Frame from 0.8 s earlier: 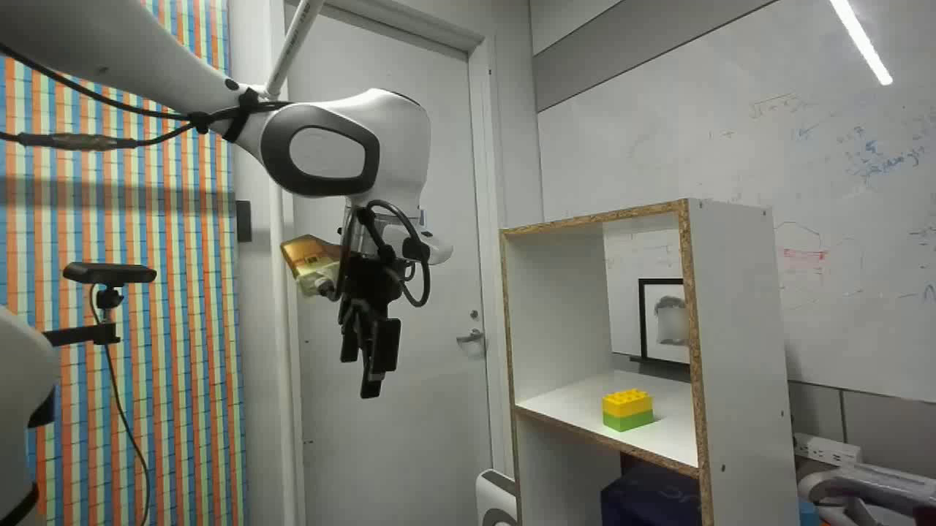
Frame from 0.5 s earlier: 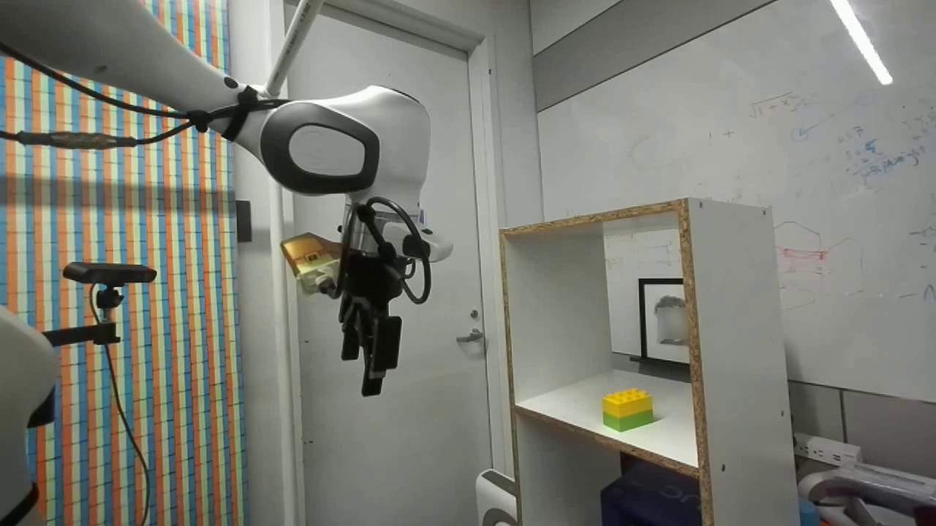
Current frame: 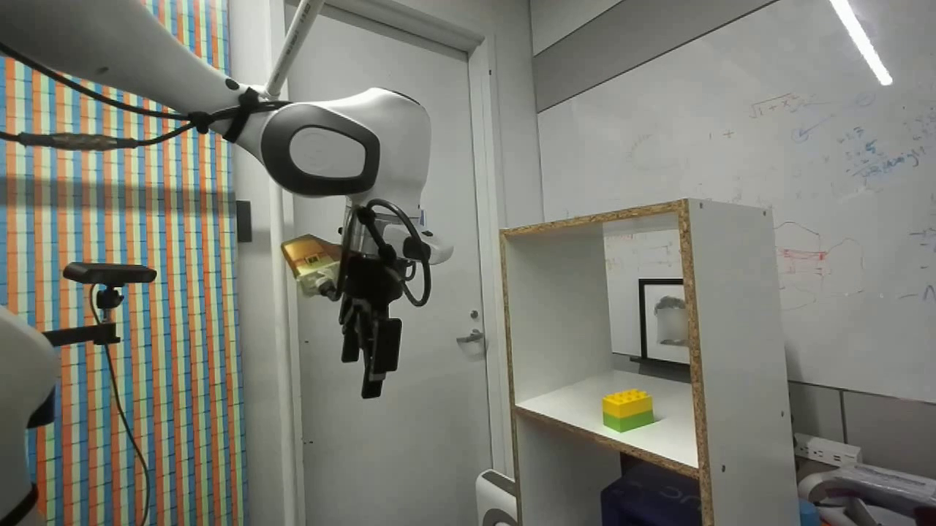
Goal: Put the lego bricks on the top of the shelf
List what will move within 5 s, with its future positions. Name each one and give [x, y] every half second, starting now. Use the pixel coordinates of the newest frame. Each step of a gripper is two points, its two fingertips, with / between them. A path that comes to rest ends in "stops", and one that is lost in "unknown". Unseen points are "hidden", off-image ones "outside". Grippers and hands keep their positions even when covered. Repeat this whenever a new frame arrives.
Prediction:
yellow and green lego bricks: [627, 411] [627, 411] [627, 411] [627, 411] [626, 410] [608, 399] [549, 348] [519, 262] [551, 198] [600, 197] [604, 204]
gripper: [372, 396]/[351, 363] [469, 407]/[437, 377] [553, 413]/[514, 385] [606, 409]/[565, 385] [634, 422]/[600, 404] [621, 426]/[603, 416] [550, 414]/[532, 405] [522, 267]/[506, 265] [556, 198]/[542, 198] [608, 206]/[592, 205] [606, 187]/[576, 187]

